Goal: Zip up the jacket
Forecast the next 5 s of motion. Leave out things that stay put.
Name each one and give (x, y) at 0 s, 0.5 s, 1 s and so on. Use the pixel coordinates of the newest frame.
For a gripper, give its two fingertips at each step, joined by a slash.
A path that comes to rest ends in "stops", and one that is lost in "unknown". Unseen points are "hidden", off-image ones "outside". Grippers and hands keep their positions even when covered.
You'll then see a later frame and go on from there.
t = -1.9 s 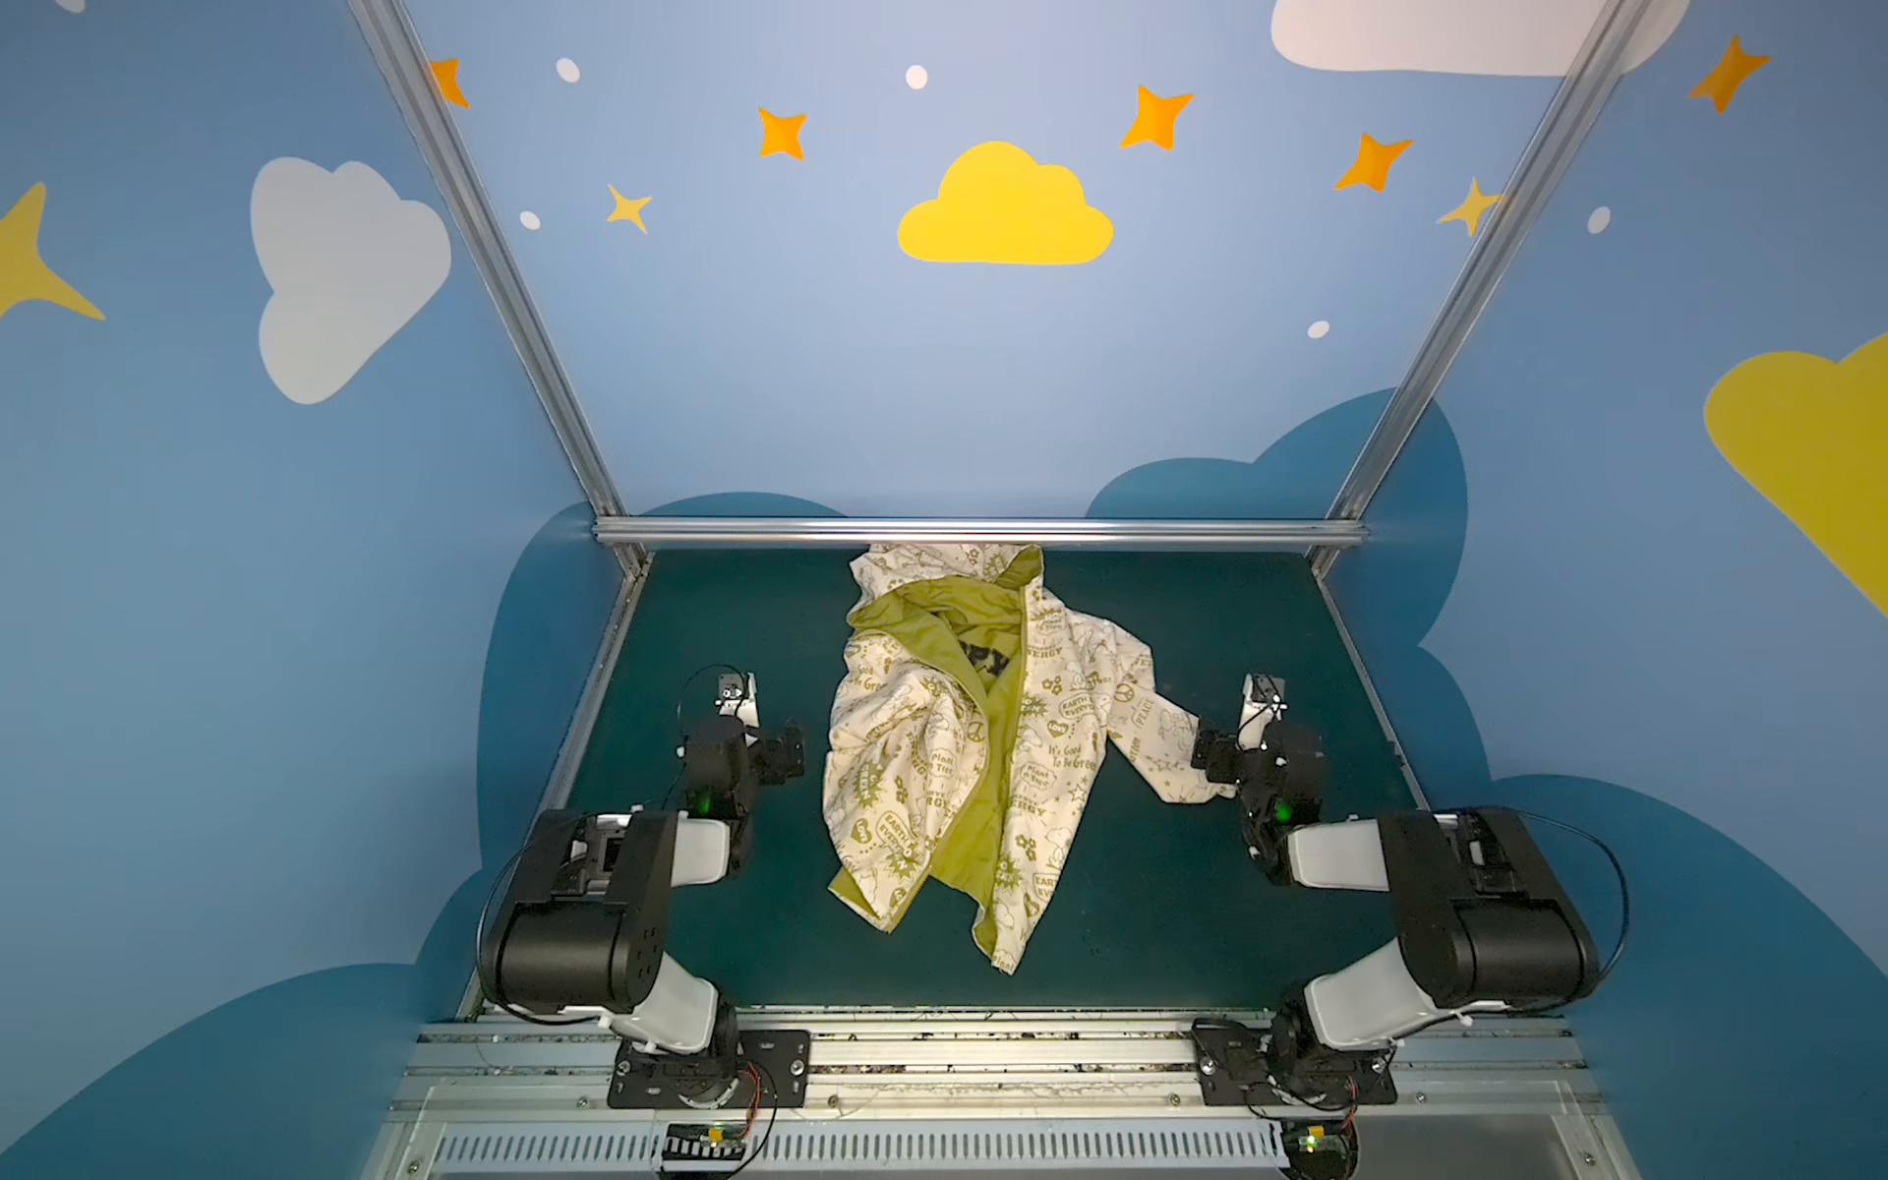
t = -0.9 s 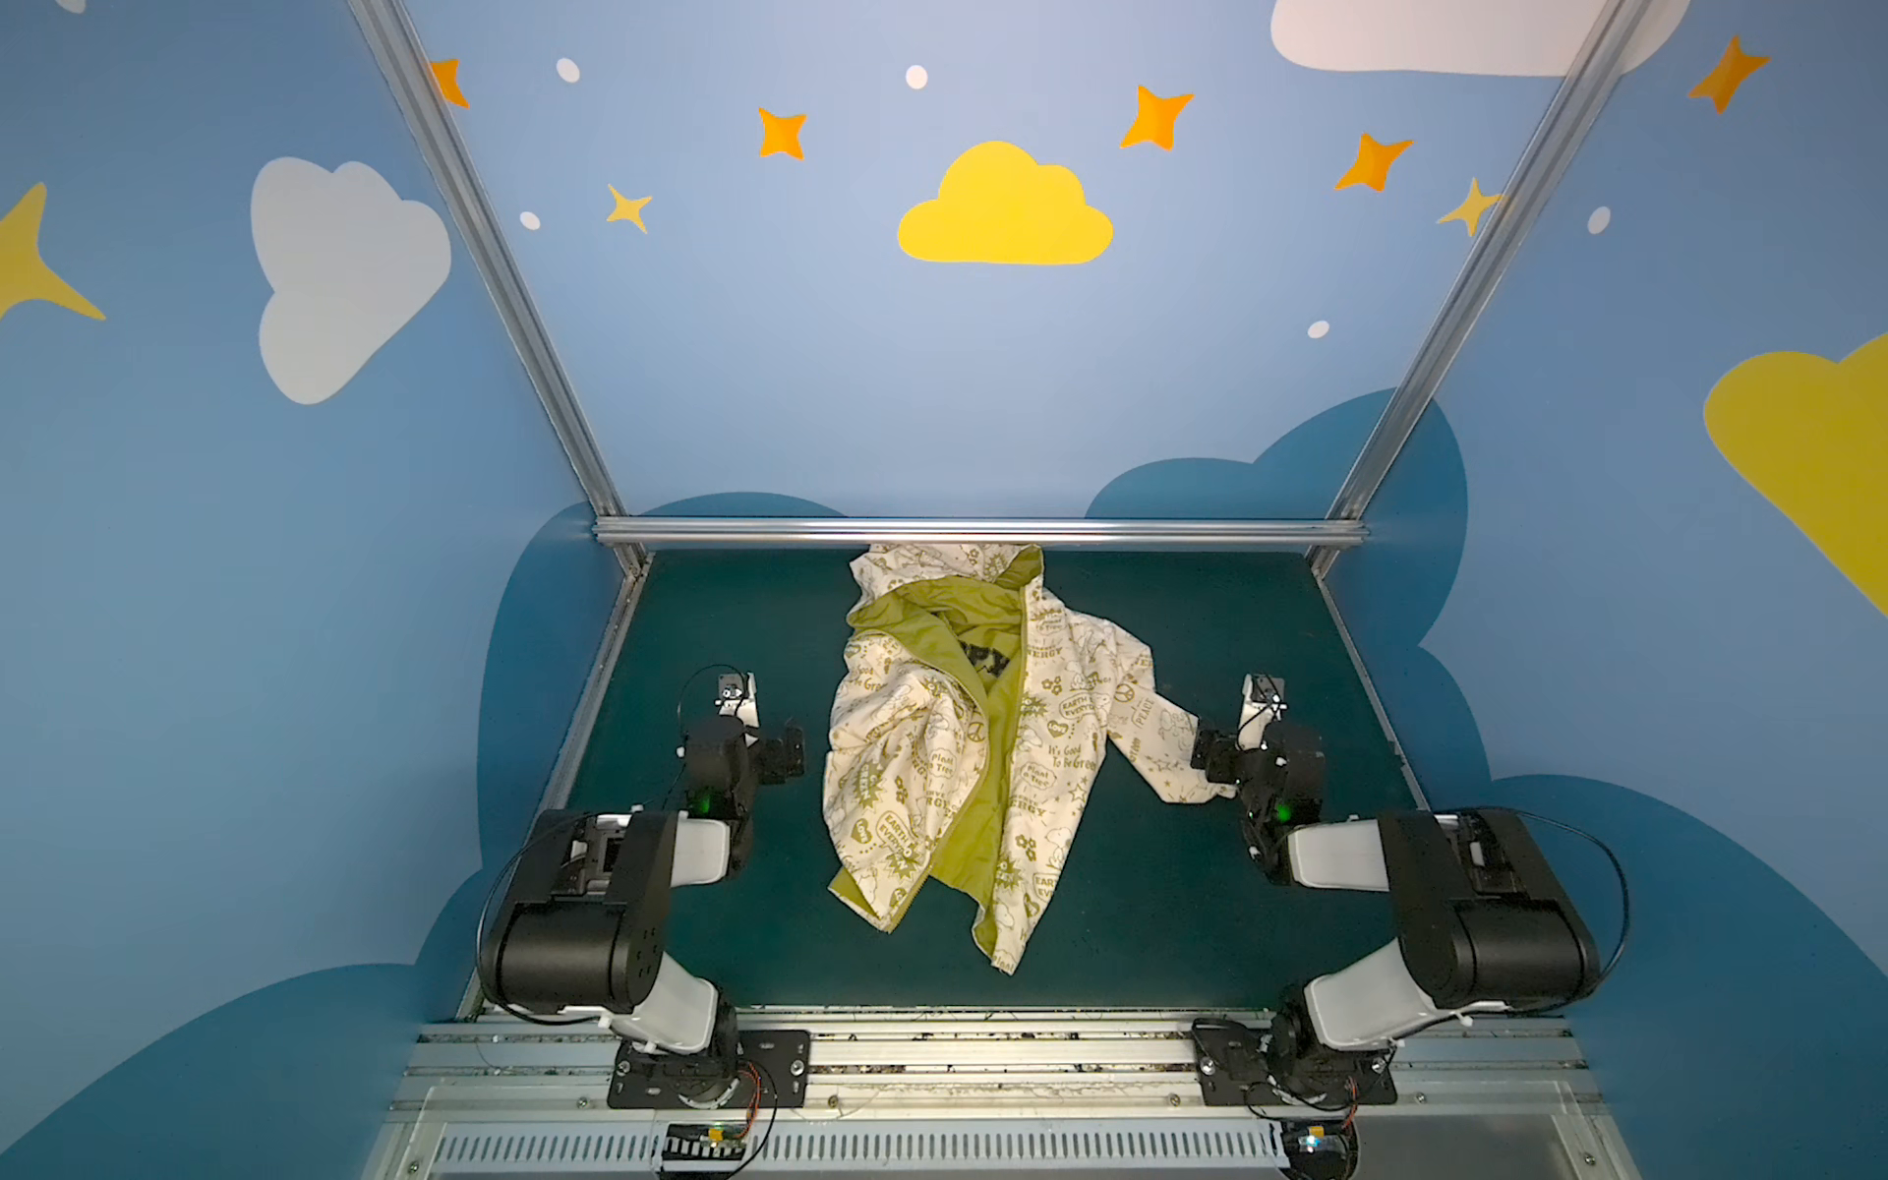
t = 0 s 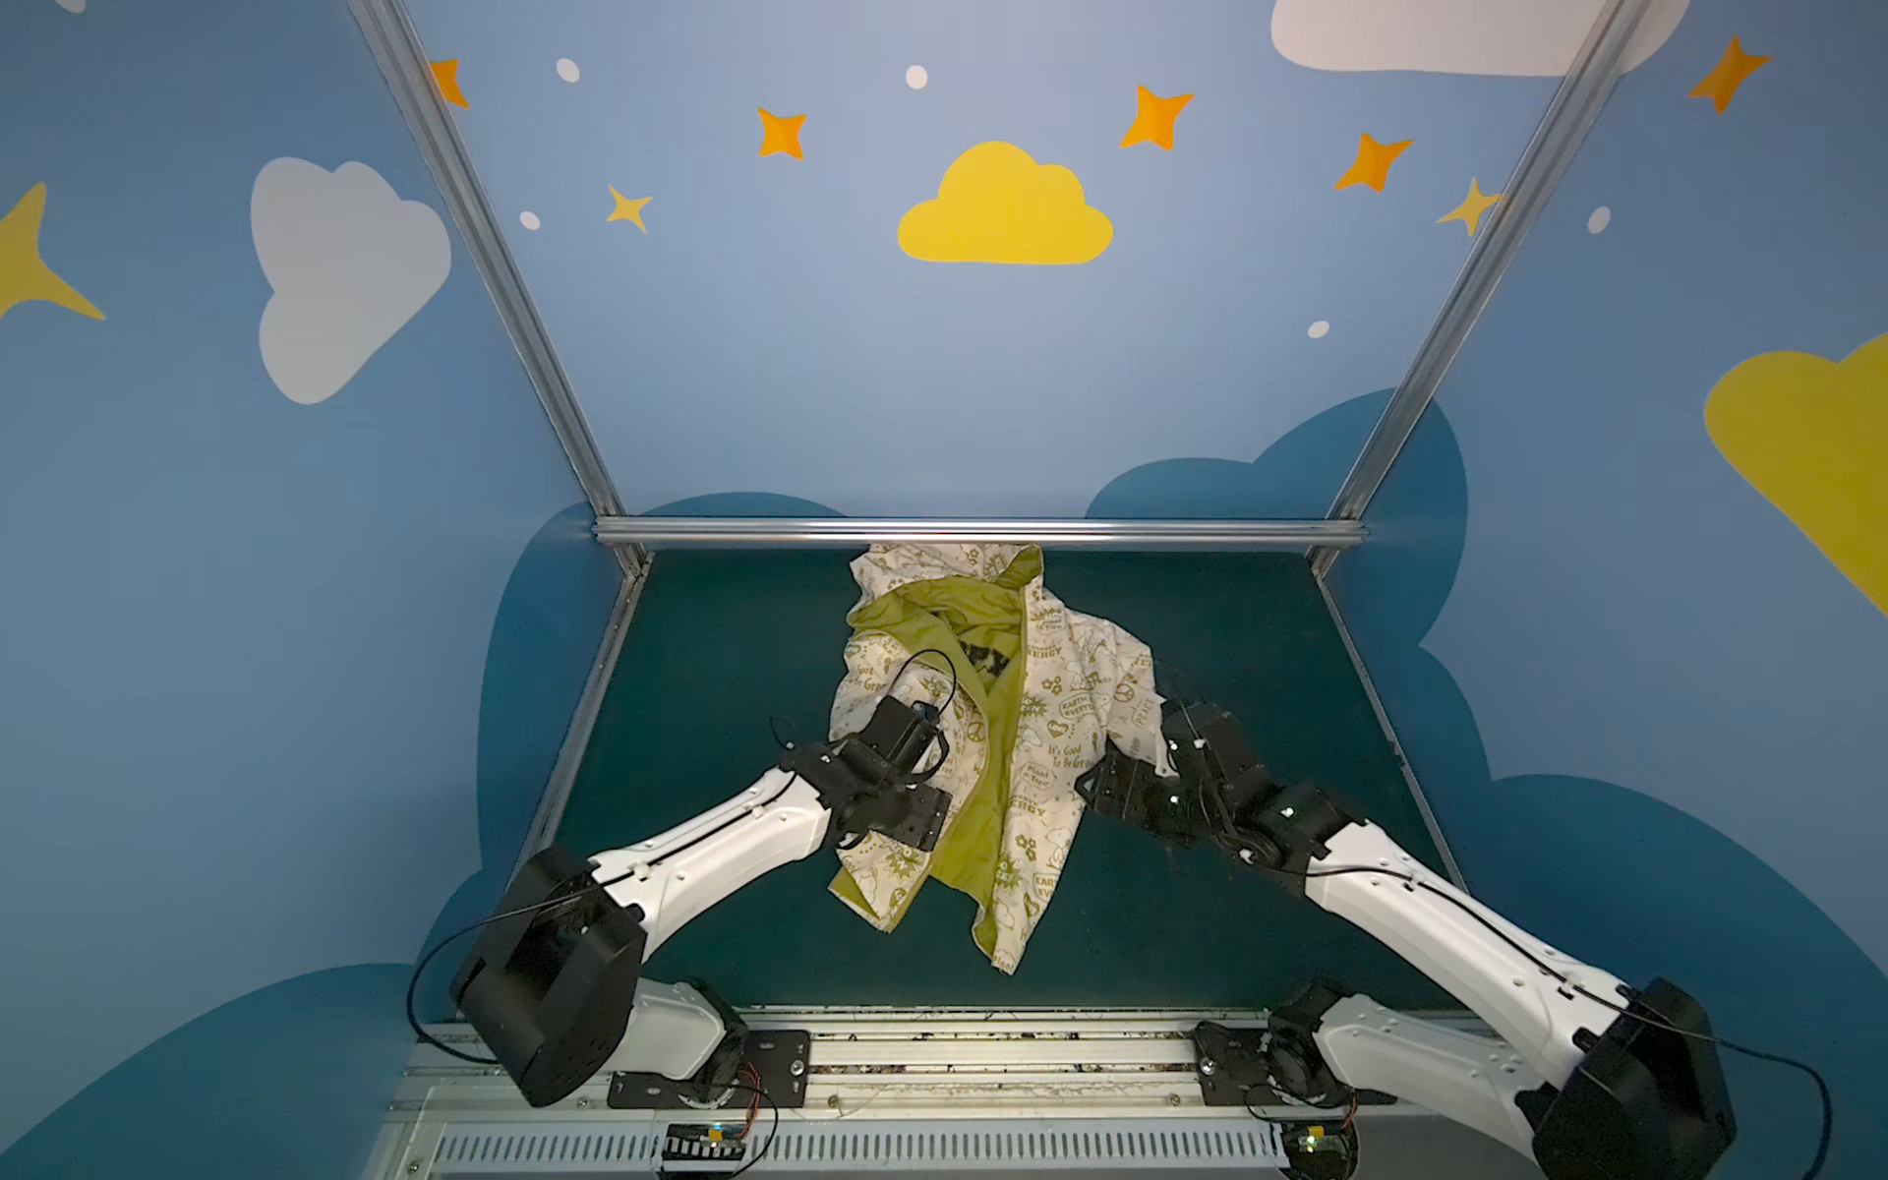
left gripper: (947, 799)/(932, 847) (950, 794)/(935, 841) (895, 775)/(887, 820) (861, 766)/(857, 808) (858, 764)/(852, 808) (856, 762)/(852, 800) (879, 746)/(873, 764) (882, 749)/(879, 761) (878, 754)/(866, 797) (883, 742)/(868, 777) (878, 752)/(873, 767)
right gripper: (1103, 749)/(1080, 794) (1074, 794)/(1053, 826) (976, 816)/(987, 848) (914, 832)/(943, 865) (894, 836)/(919, 867) (875, 859)/(893, 876) (888, 820)/(891, 829) (885, 761)/(888, 770) (885, 748)/(888, 757) (905, 752)/(906, 761) (907, 729)/(907, 738)

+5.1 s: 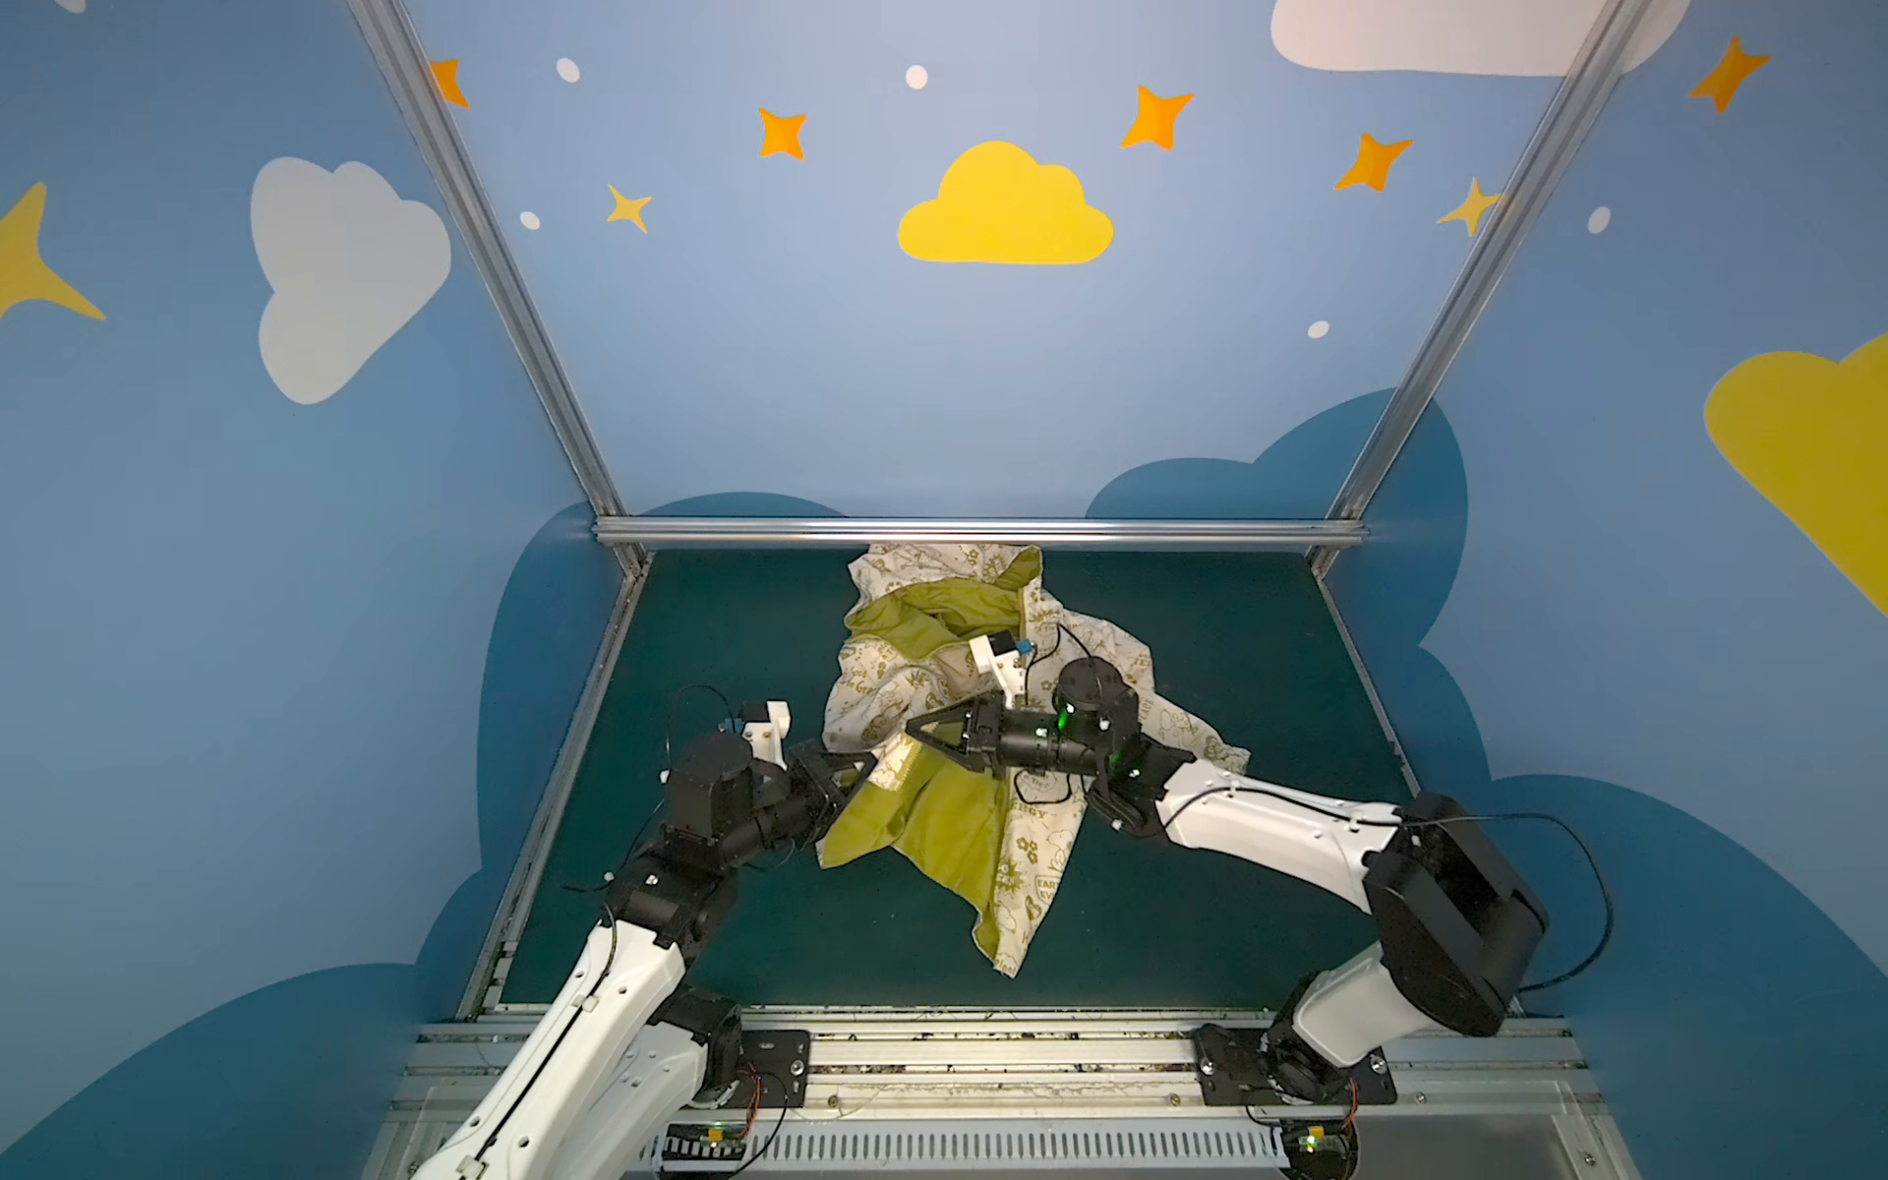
left gripper: (876, 755)/(873, 767) (876, 752)/(873, 764) (876, 750)/(873, 762) (877, 753)/(874, 764) (879, 758)/(876, 767) (884, 767)/(881, 776) (887, 775)/(884, 783) (880, 769)/(877, 778) (868, 781)/(865, 790) stops
right gripper: (906, 723)/(906, 732) (879, 723)/(879, 732) (867, 732)/(867, 741) (862, 735)/(865, 744) (870, 740)/(873, 749) (875, 736)/(884, 750) (899, 748)/(920, 769) (997, 845)/(1024, 865) (983, 924)/(1013, 942) (989, 939)/(1011, 952) (1007, 941)/(1019, 950)

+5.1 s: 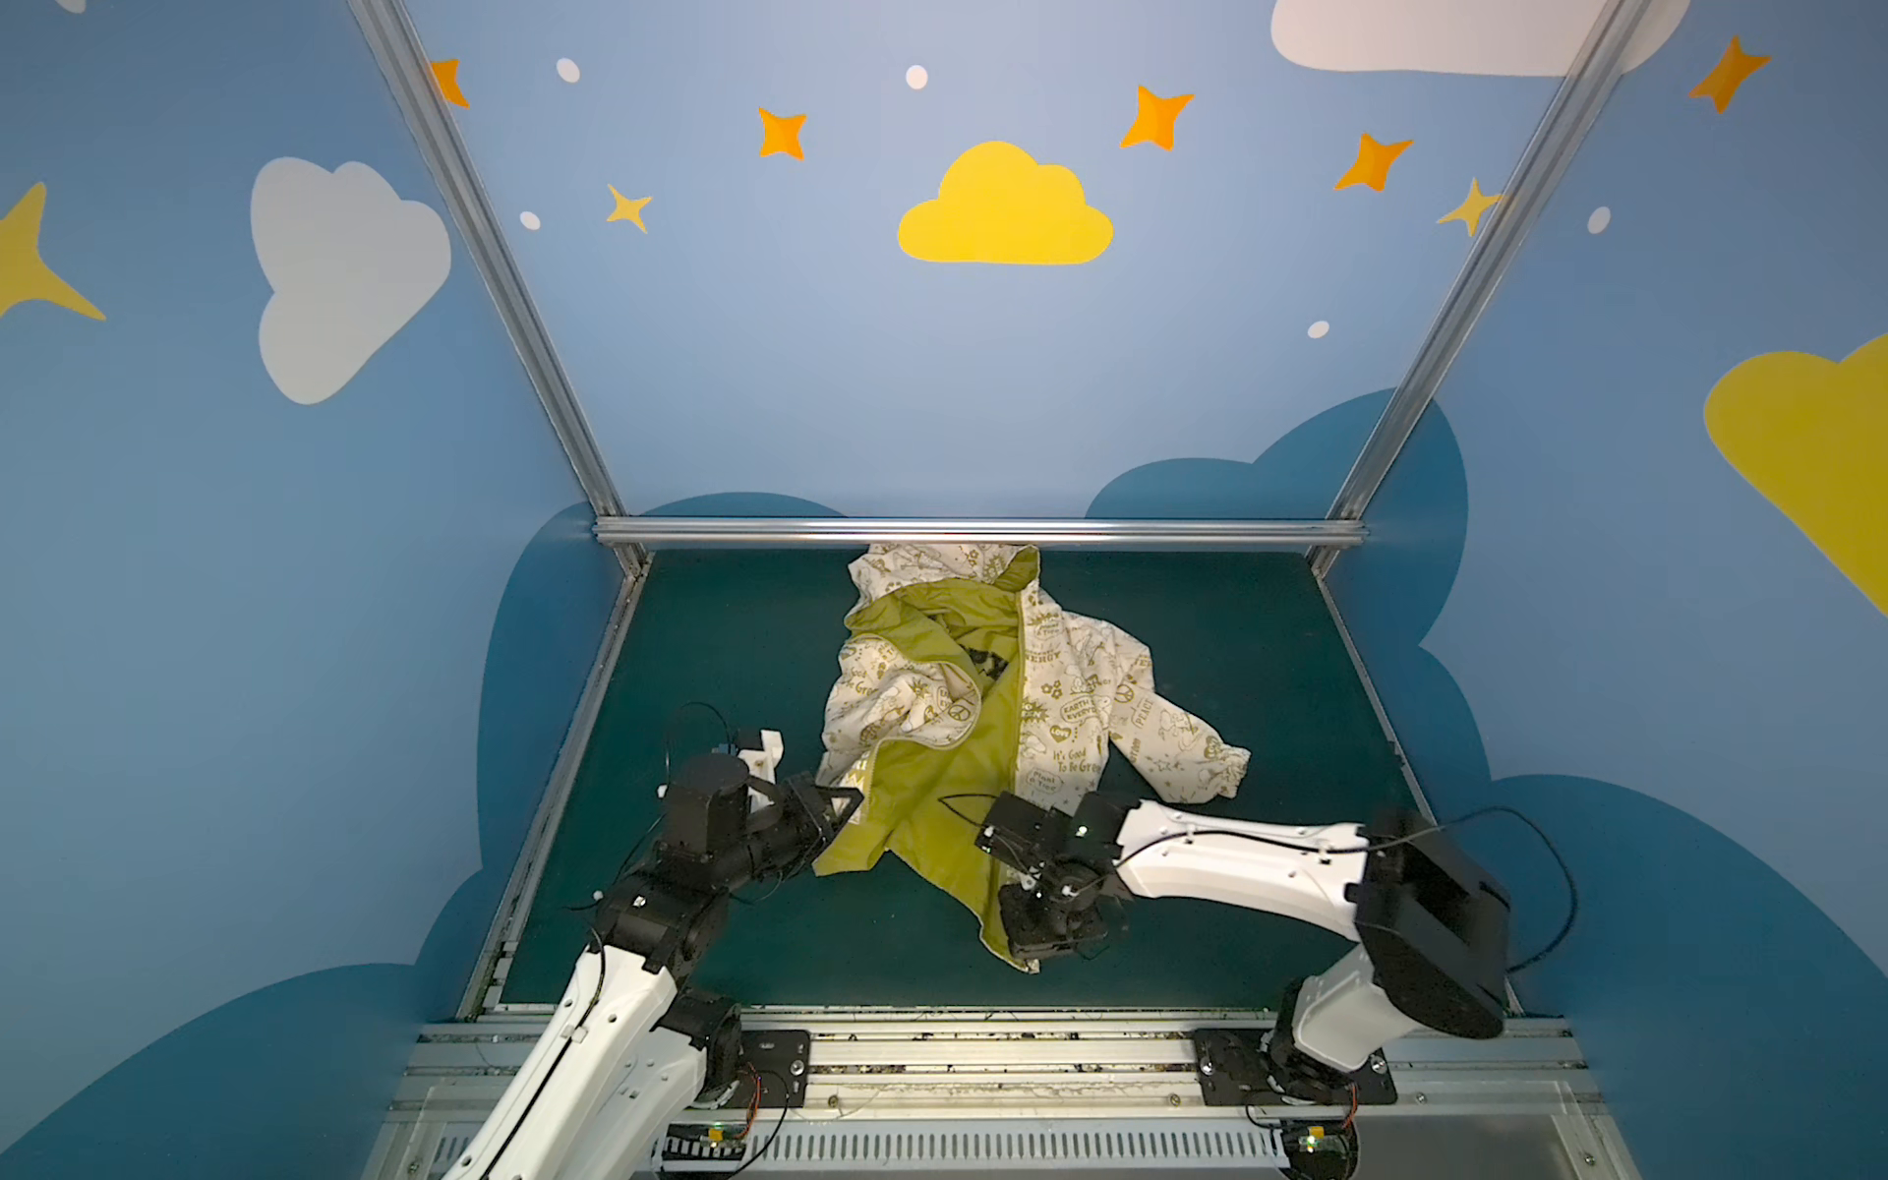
left gripper: (861, 791)/(858, 799) (891, 761)/(888, 770) (912, 743)/(912, 752) (932, 726)/(935, 735) (941, 723)/(944, 732) stops
right gripper: (1012, 941)/(1021, 950) (1009, 817)/(1012, 826) (997, 801)/(1000, 810) (985, 785)/(988, 794) (976, 761)/(979, 770) stops

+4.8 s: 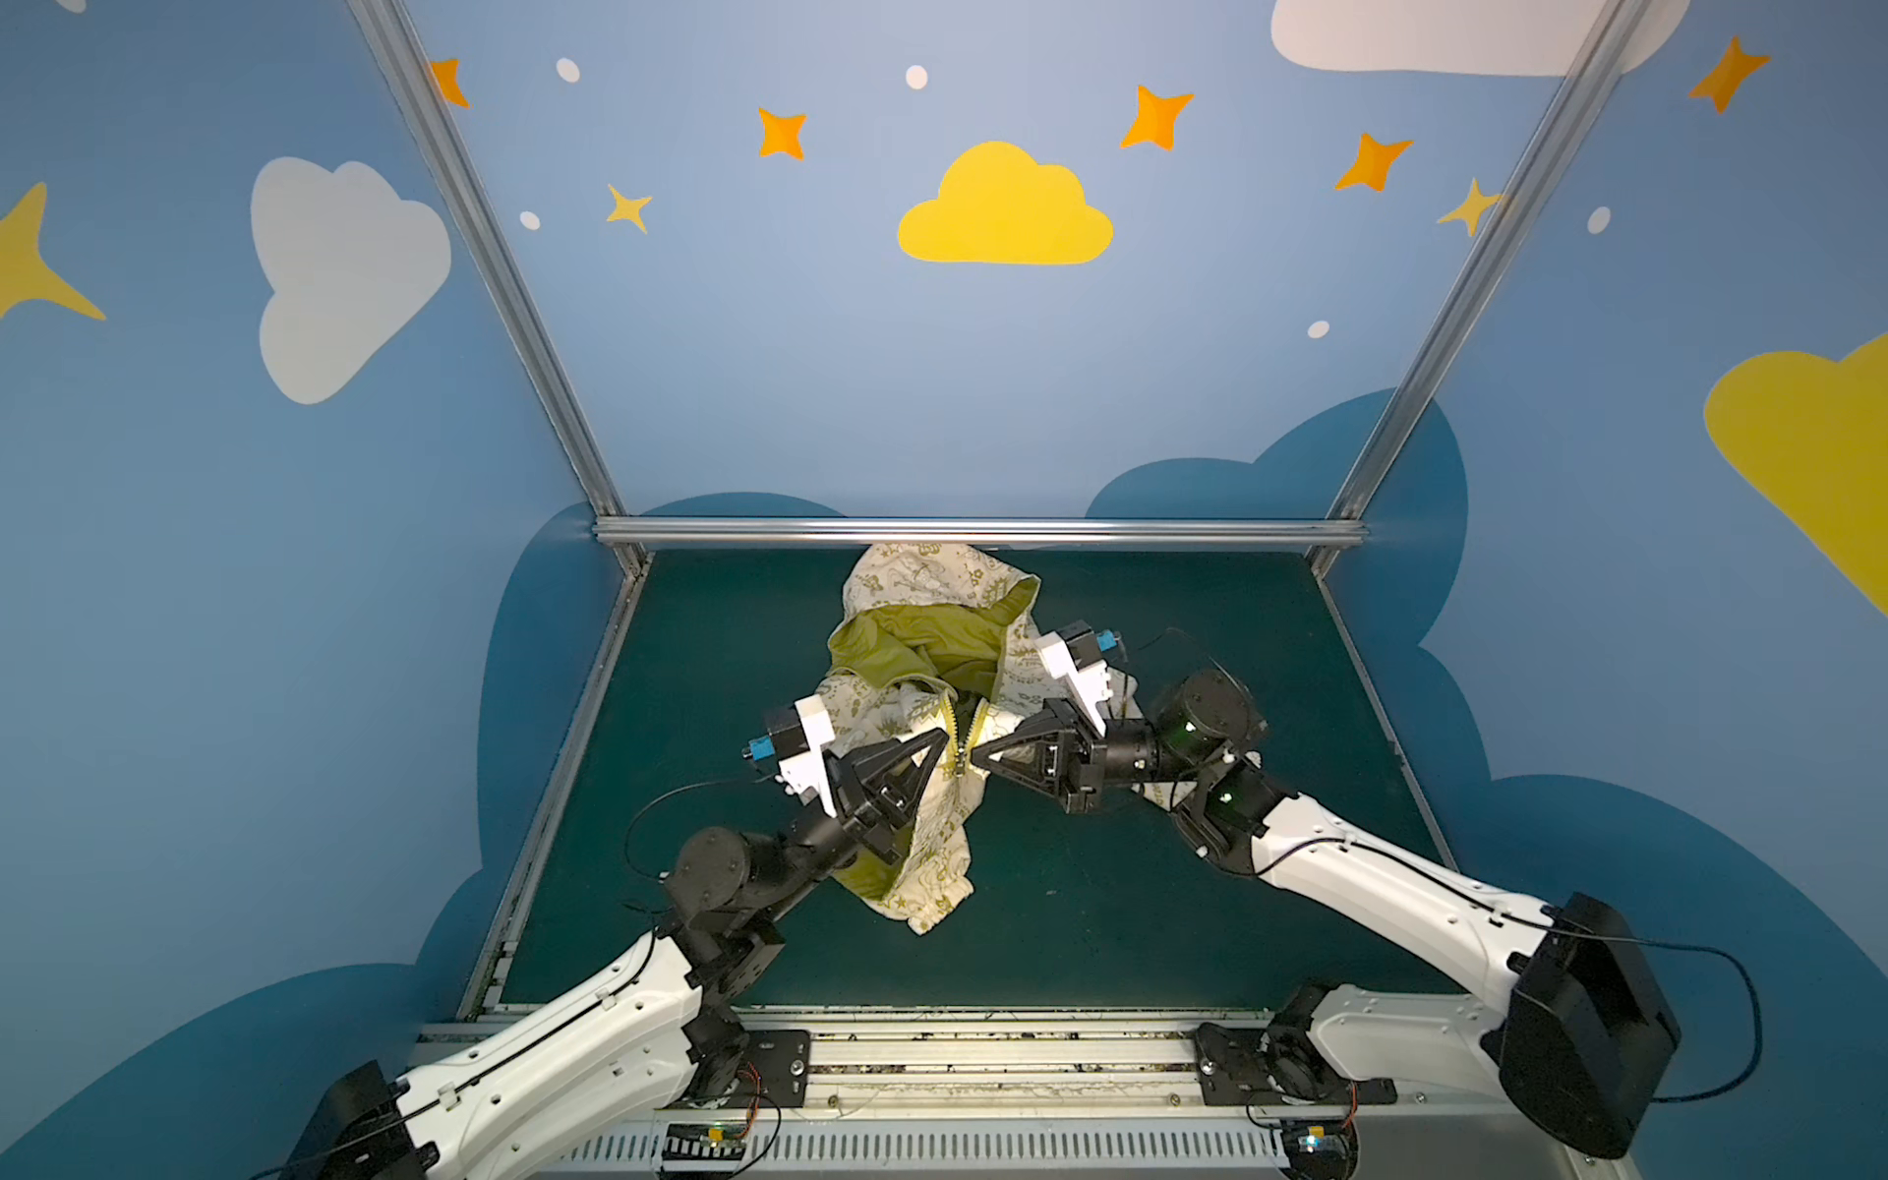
left gripper: (944, 729)/(947, 737) (950, 737)/(953, 746) (950, 735)/(953, 743) (982, 705)/(985, 714) (1000, 718)/(1001, 727) stops
right gripper: (971, 749)/(973, 758) (971, 749)/(973, 758) (971, 740)/(973, 749) (994, 708)/(997, 717) (1015, 721)/(1015, 730) (1025, 707)/(1028, 719) (1088, 723)/(1068, 742) (1063, 755)/(1043, 793) (1033, 747)/(1021, 786) (1011, 742)/(1006, 771) (1004, 745)/(1001, 767)

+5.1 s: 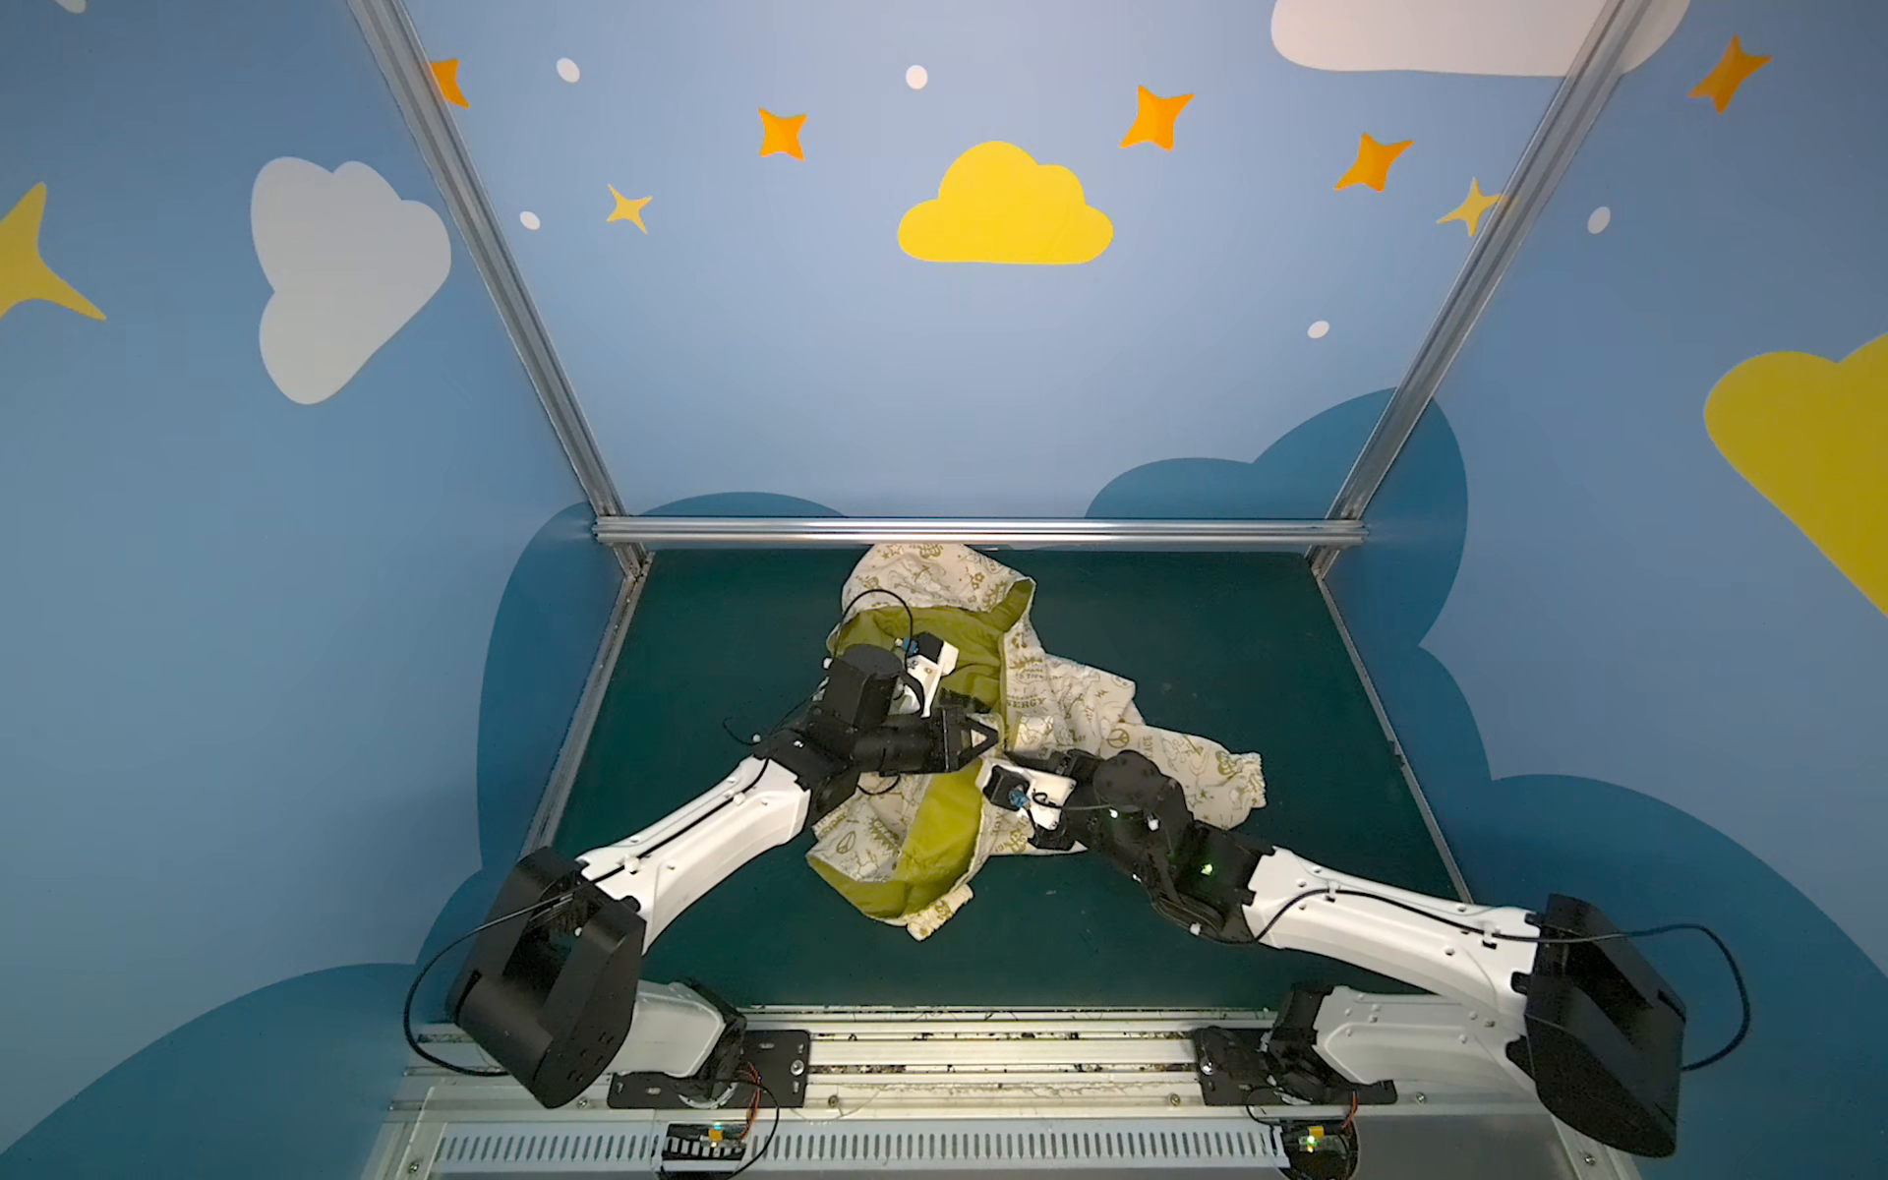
right gripper: (1003, 746)/(1000, 767) (999, 744)/(997, 760) (993, 734)/(993, 748) (996, 729)/(1003, 750) (1011, 736)/(1031, 768) (1018, 758)/(1044, 782) (992, 780)/(1019, 794) (980, 791)/(1005, 799) stops

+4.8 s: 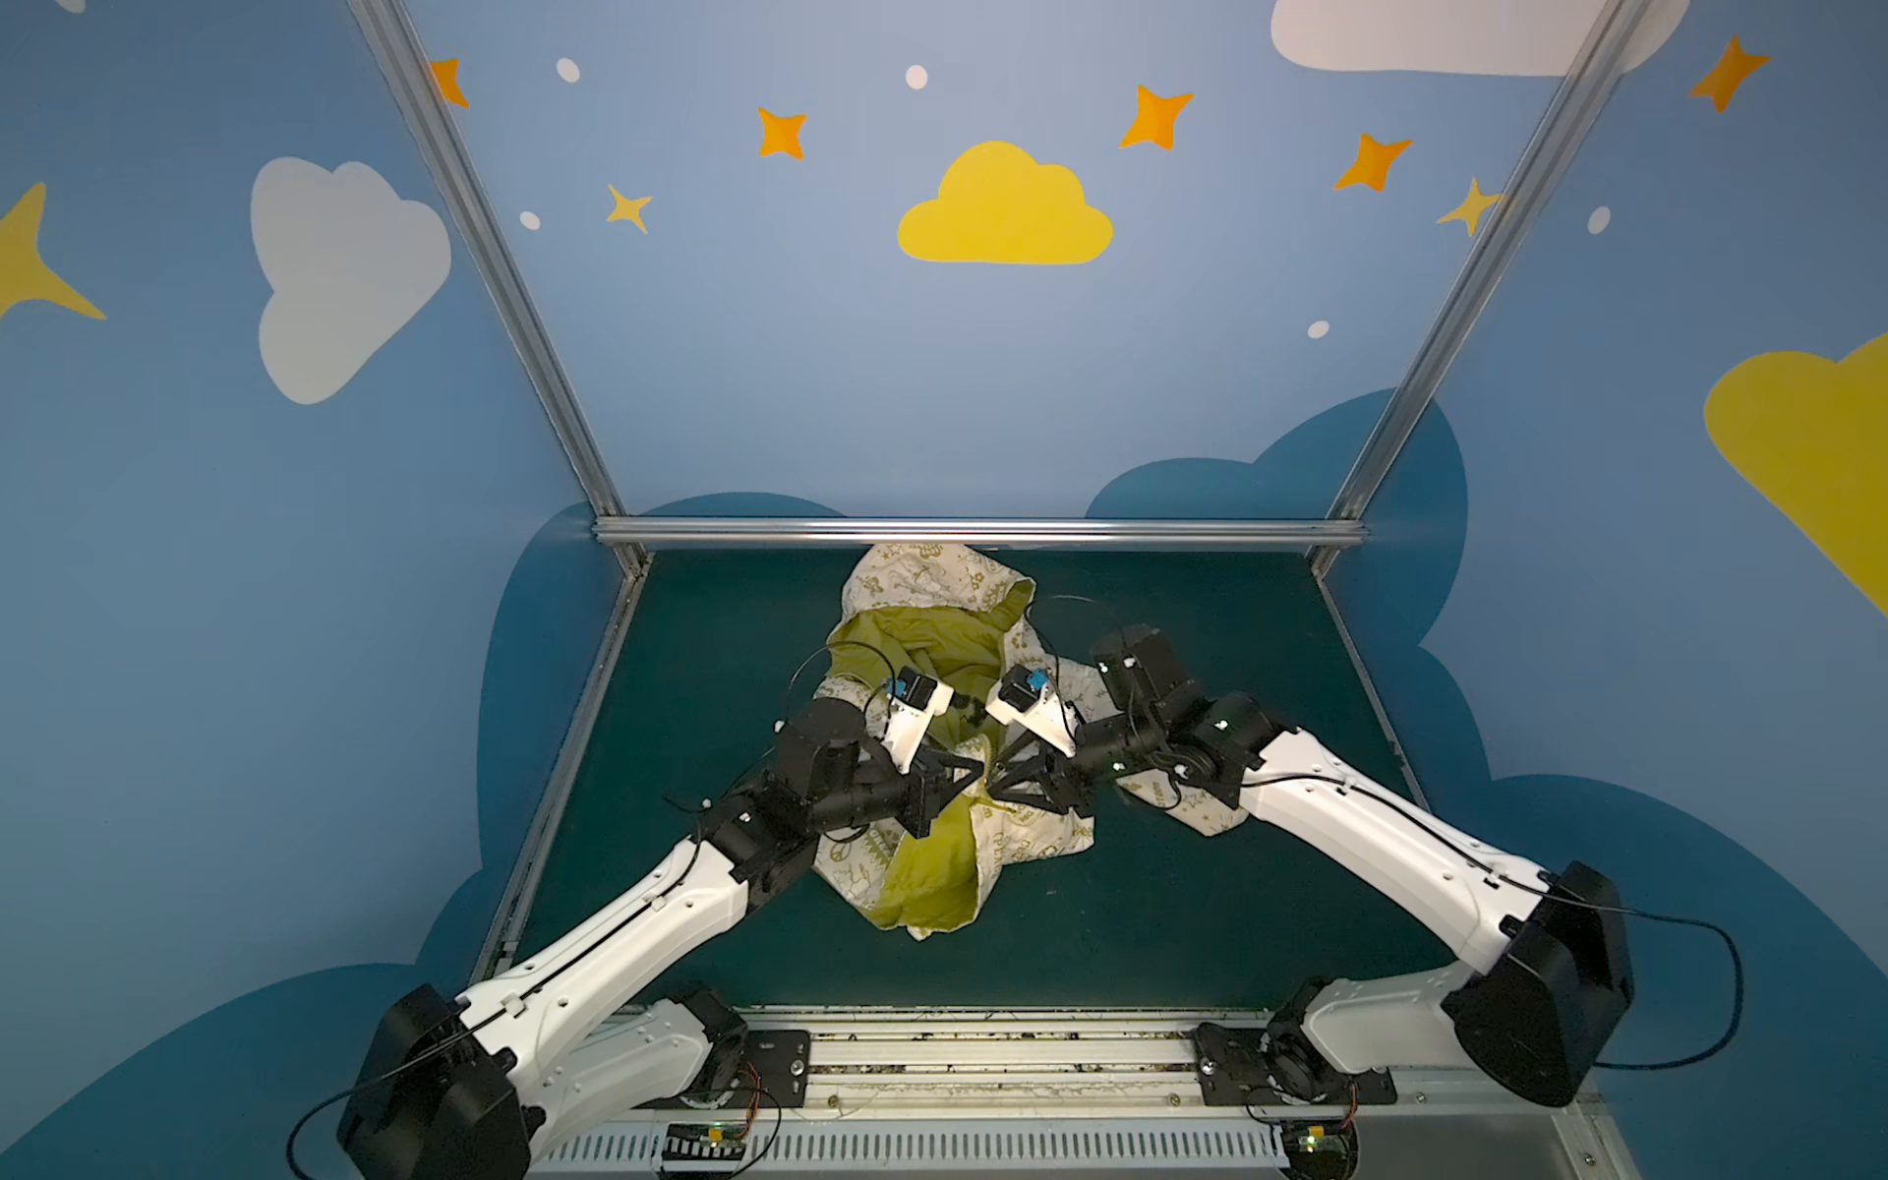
white patterned jacket with green lining: (976, 746) (976, 746) (976, 746) (975, 746) (973, 746) (976, 729) (1018, 733) (1012, 748) (1006, 757) (1017, 777) (1035, 788)
left gripper: (982, 764)/(982, 773) (982, 764)/(982, 773) (980, 764)/(980, 773) (981, 766)/(981, 775) (982, 770)/(982, 779) (965, 640)/(965, 649) (909, 740)/(906, 749) (846, 804)/(843, 813) (794, 750)/(791, 759) (779, 737)/(776, 746) (793, 797)/(790, 806)
right gripper: (988, 785)/(997, 794) (988, 767)/(994, 776) (986, 758)/(992, 767) (989, 745)/(995, 753) (994, 729)/(1000, 737) (1062, 575)/(1068, 584) (1099, 694)/(1103, 703) (1096, 758)/(1099, 767) (1128, 696)/(1131, 705) (1202, 709)/(1203, 718) (1225, 799)/(1225, 808)

